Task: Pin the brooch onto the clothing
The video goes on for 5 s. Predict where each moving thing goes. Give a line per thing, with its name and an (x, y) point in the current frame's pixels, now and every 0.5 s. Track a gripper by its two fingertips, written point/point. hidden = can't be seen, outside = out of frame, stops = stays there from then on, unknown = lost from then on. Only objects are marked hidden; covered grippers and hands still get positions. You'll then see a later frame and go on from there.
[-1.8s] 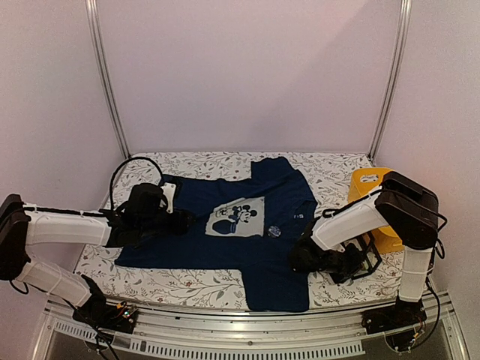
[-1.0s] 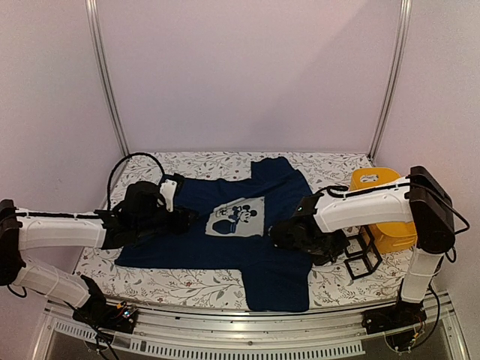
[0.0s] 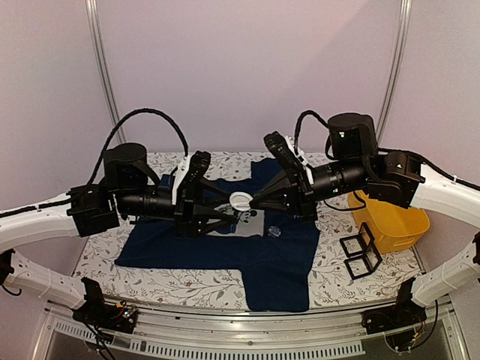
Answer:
round colourful brooch with white back: (241, 201) (237, 203) (232, 206) (225, 196) (224, 187) (225, 188) (223, 187) (220, 187) (220, 187) (220, 188) (231, 199)
robot's left gripper: (235, 199)/(236, 220) (237, 203)/(237, 215) (242, 217)/(242, 218) (221, 192)/(221, 193) (220, 182)/(221, 183) (223, 185)/(223, 186) (220, 183)/(220, 184) (216, 183)/(216, 184) (216, 184)/(217, 185) (217, 186)/(217, 186) (214, 186)/(222, 211)
robot's right gripper: (250, 204)/(250, 204) (249, 218)/(249, 218) (248, 224)/(248, 220) (247, 209)/(249, 191) (235, 197)/(235, 183) (231, 194)/(231, 188) (228, 195)/(228, 195) (227, 195)/(227, 192) (226, 198)/(226, 193) (226, 194)/(226, 194) (234, 202)/(234, 202)

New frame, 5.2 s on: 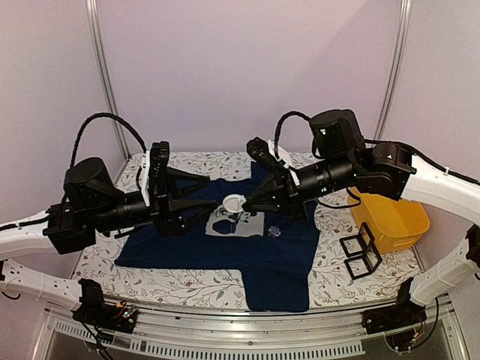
round colourful brooch with white back: (235, 203) (241, 211) (236, 207) (234, 201) (233, 198) (233, 197) (234, 197) (228, 193) (227, 202) (229, 208) (229, 206)
robot's left gripper: (211, 181)/(218, 204) (235, 216)/(236, 218) (231, 213)/(231, 214) (229, 206)/(229, 206) (229, 205)/(229, 205) (229, 205)/(229, 205) (231, 205)/(231, 205) (224, 200)/(225, 200) (222, 209)/(222, 209) (226, 214)/(226, 214) (226, 214)/(226, 215)
robot's right gripper: (243, 207)/(243, 207) (249, 214)/(249, 214) (248, 226)/(247, 206) (244, 208)/(242, 192) (238, 204)/(237, 193) (236, 203)/(236, 201) (236, 202)/(236, 200) (237, 219)/(237, 202) (253, 197)/(253, 182) (238, 206)/(238, 196) (236, 207)/(236, 207)

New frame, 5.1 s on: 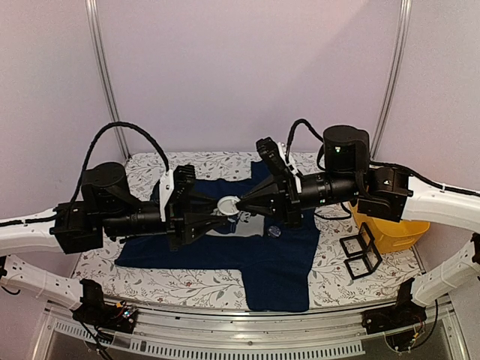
round colourful brooch with white back: (229, 205) (279, 217) (289, 241) (293, 246) (289, 220) (286, 213) (281, 212) (269, 216) (262, 222) hidden hidden
robot's left gripper: (224, 203)/(227, 218) (175, 217)/(190, 218) (181, 196)/(192, 194) (176, 184)/(184, 181) (187, 186)/(198, 187) (241, 229)/(248, 243) (244, 230)/(249, 242) (245, 241)/(245, 241) (250, 239)/(250, 239) stops
robot's right gripper: (236, 205)/(236, 205) (282, 217)/(282, 217) (292, 241)/(292, 241) (296, 247)/(296, 247) (292, 228)/(292, 228) (292, 210)/(292, 210) (284, 213)/(284, 213) (273, 213)/(273, 213) (265, 226)/(265, 226) (261, 235)/(261, 235) (260, 236)/(260, 236)

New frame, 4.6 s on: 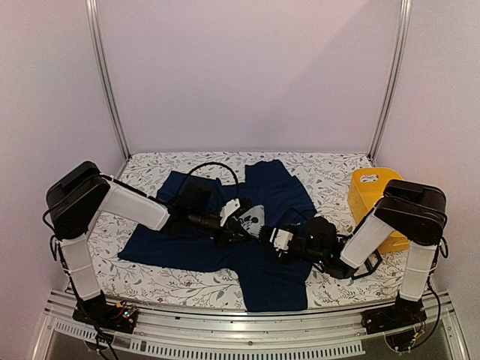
round colourful brooch with white back: hidden (259, 230) (259, 234) (258, 240) (256, 242) (256, 239) stops
robot's left gripper: (250, 238)/(250, 238) (249, 238)/(249, 238) (249, 238)/(249, 238) (250, 238)/(250, 238) (250, 238)/(250, 238) (248, 239)/(248, 239) (248, 239)/(248, 241) (244, 224)/(247, 234) (248, 230)/(249, 238) (251, 238)/(251, 238) (250, 238)/(250, 238)
robot's right gripper: (260, 238)/(260, 238) (261, 233)/(261, 233) (267, 230)/(267, 230) (262, 242)/(262, 242) (258, 246)/(258, 246) (260, 241)/(260, 241) (260, 240)/(260, 240) (261, 239)/(261, 239) (259, 241)/(259, 241) (259, 240)/(259, 240) (259, 243)/(261, 237)

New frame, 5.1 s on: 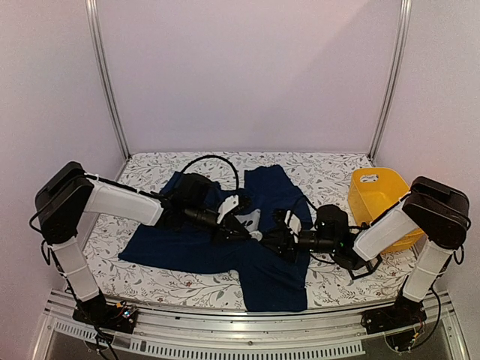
round colourful brooch with white back: (256, 236) (255, 237) (255, 239) (255, 240) (256, 239) (255, 238) (255, 237) (255, 236) (256, 236) (255, 242) (254, 252)
robot's left gripper: (250, 237)/(250, 237) (249, 237)/(249, 237) (249, 240)/(249, 240) (248, 242)/(248, 242) (249, 241)/(249, 241) (249, 240)/(249, 241) (249, 240)/(249, 240) (249, 240)/(249, 240) (251, 239)/(251, 239) (250, 240)/(250, 241) (258, 265)/(256, 278)
robot's right gripper: (260, 243)/(263, 235) (259, 249)/(261, 243) (263, 247)/(263, 247) (262, 254)/(265, 246) (259, 251)/(263, 234) (254, 246)/(256, 237) (252, 243)/(253, 239) (254, 241)/(254, 240) (257, 240)/(258, 238) (264, 240)/(265, 235) (276, 225)/(282, 220)

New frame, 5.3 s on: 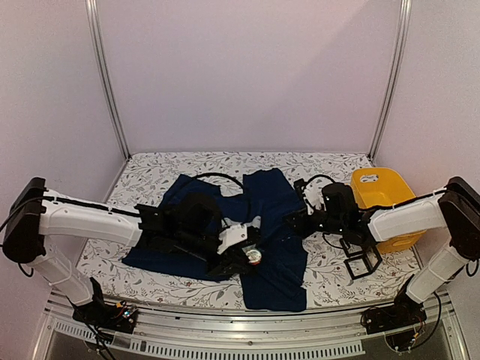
round colourful brooch with white back: (253, 256) (255, 251) (260, 237) (263, 231) (263, 232) (262, 239) (261, 239) (260, 243) (261, 252) stops
navy Mickey Mouse T-shirt: (233, 236) (234, 234) (238, 229) (241, 226) (240, 226) (238, 225) (237, 225) (238, 228) (240, 234) stops
round blue badge: hidden hidden (280, 226) (283, 220) hidden (281, 229) (281, 228) (281, 232) (281, 243) stops
robot's left gripper: (247, 259)/(248, 268) (174, 235)/(180, 235) (167, 228)/(173, 227) (182, 172)/(186, 171) (187, 184)/(189, 183) (168, 178)/(170, 177) (161, 186)/(165, 185) (160, 249)/(163, 247) (150, 265)/(153, 263) (157, 221)/(162, 219) (172, 193)/(176, 192)
robot's right gripper: (284, 218)/(291, 215) (297, 216)/(302, 214) (303, 187)/(309, 185) (296, 179)/(301, 177) (287, 258)/(287, 258) (293, 282)/(293, 282) (291, 248)/(291, 248) (301, 250)/(301, 250) (304, 272)/(304, 272) (302, 206)/(302, 206) (299, 188)/(299, 188)

